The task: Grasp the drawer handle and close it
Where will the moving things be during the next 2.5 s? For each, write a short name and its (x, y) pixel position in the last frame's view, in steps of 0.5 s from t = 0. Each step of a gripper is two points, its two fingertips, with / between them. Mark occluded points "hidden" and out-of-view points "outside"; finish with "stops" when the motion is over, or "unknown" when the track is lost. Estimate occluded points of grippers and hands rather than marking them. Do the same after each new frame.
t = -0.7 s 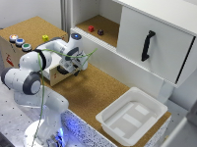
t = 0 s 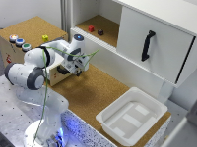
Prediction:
wooden drawer with black handle: (56, 66) (55, 66) (53, 63) (48, 60) (44, 56) (42, 55)
gripper: (80, 69)/(73, 64) (78, 67)/(75, 65) (75, 65)/(72, 64) (69, 61)/(67, 59) (62, 56)/(59, 55) (63, 52)/(59, 49)

